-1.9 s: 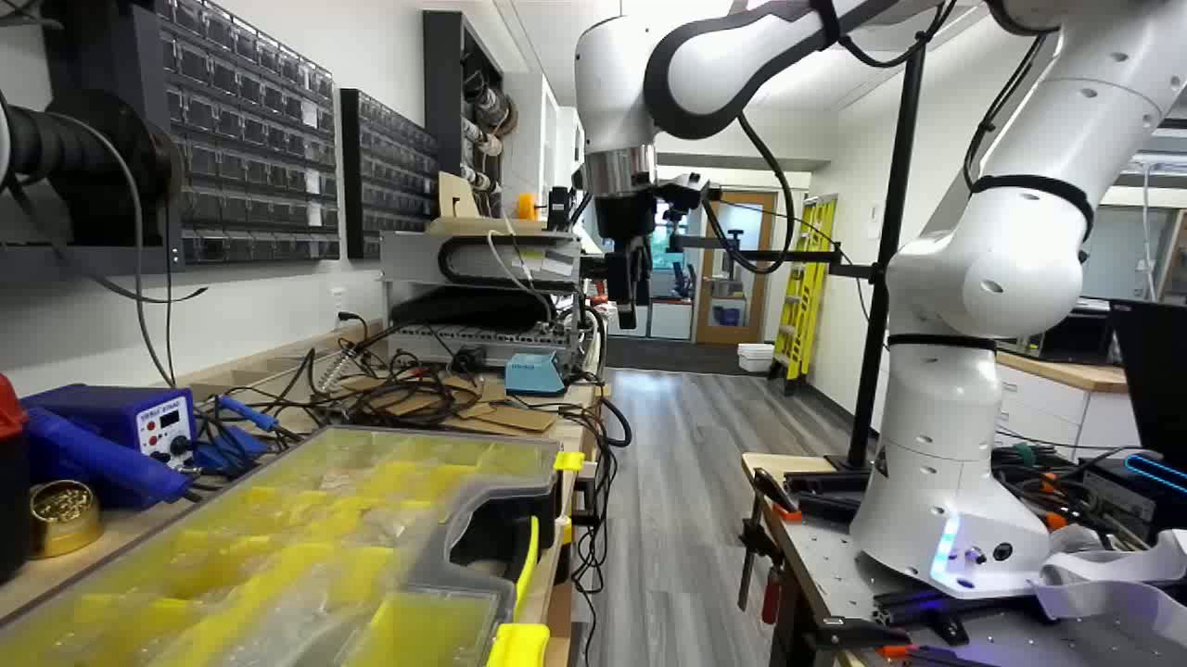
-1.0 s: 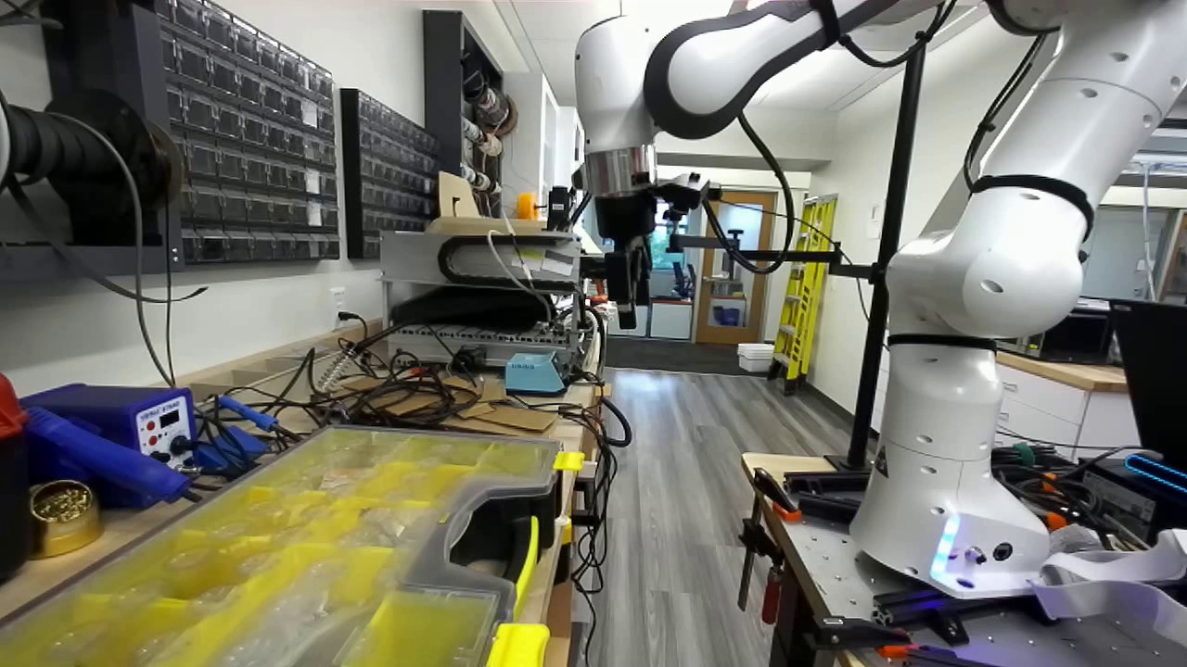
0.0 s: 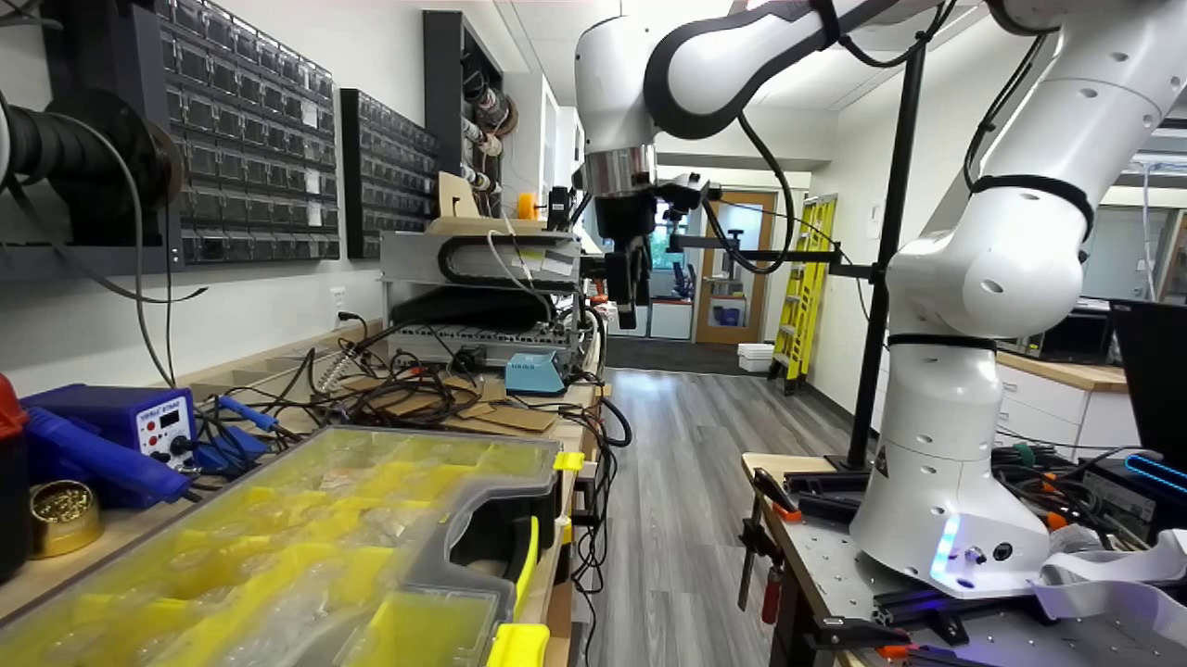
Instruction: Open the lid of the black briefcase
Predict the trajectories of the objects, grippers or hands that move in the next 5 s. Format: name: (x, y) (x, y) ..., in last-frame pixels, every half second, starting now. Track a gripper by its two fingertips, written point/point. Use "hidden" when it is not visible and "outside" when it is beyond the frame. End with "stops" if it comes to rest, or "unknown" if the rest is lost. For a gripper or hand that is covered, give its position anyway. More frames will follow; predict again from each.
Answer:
gripper: (641, 304)/(628, 326) (631, 313)/(619, 334) (609, 318)/(604, 335) (603, 332)/(599, 350) (564, 355)/(569, 371) (532, 359)/(561, 375) (529, 359)/(564, 374) (519, 359)/(557, 377) (517, 367)/(563, 388) (524, 385)/(577, 408) (531, 400)/(587, 428)

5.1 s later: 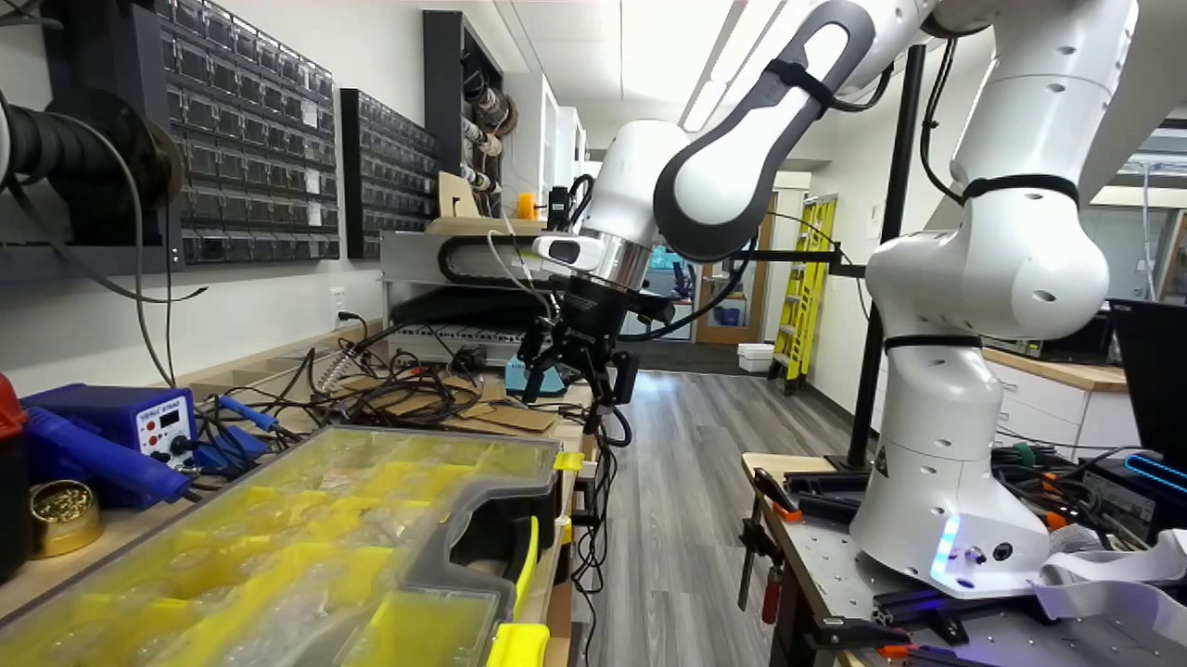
gripper: (531, 401)/(586, 430) (513, 389)/(570, 422) (515, 391)/(572, 423) (517, 401)/(575, 432) (519, 402)/(576, 433) (523, 414)/(582, 444) (529, 431)/(588, 459) (530, 433)/(591, 461) (537, 440)/(598, 465) (542, 452)/(599, 474) (548, 451)/(581, 465)

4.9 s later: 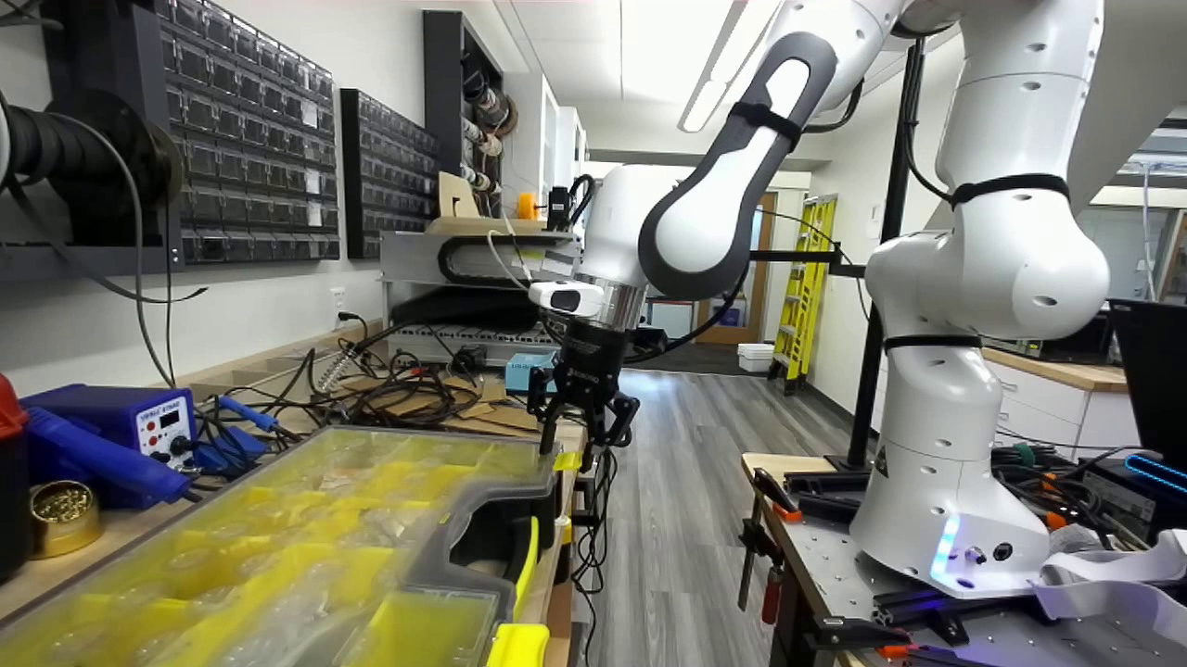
clear plastic case lid with yellow latches: (306, 552) (306, 552) (306, 551) (293, 540) (276, 509) (246, 464) (209, 415) (171, 366) (155, 354) (147, 355) (140, 357)
gripper: (546, 452)/(582, 468) (558, 451)/(579, 460) (561, 442)/(575, 449) (547, 405)/(559, 411) (528, 353)/(537, 359) (493, 290)/(501, 296) (451, 243)/(459, 249) (403, 209)/(411, 218) (369, 193)/(377, 202) (349, 186)/(357, 195) (313, 231)/(333, 252)

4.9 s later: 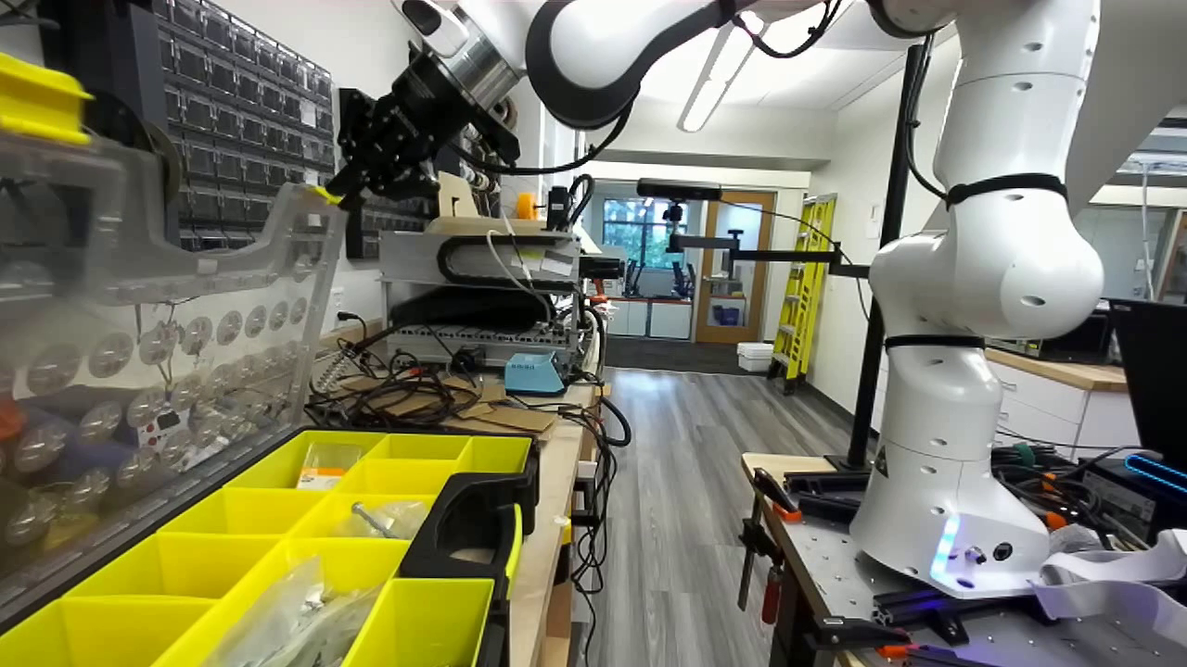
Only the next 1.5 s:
clear plastic case lid with yellow latches: (143, 354) (134, 366) (124, 379) (117, 389)
gripper: (333, 193)/(344, 206) (233, 388)/(294, 431) (193, 451)/(285, 510) (192, 449)/(284, 509)

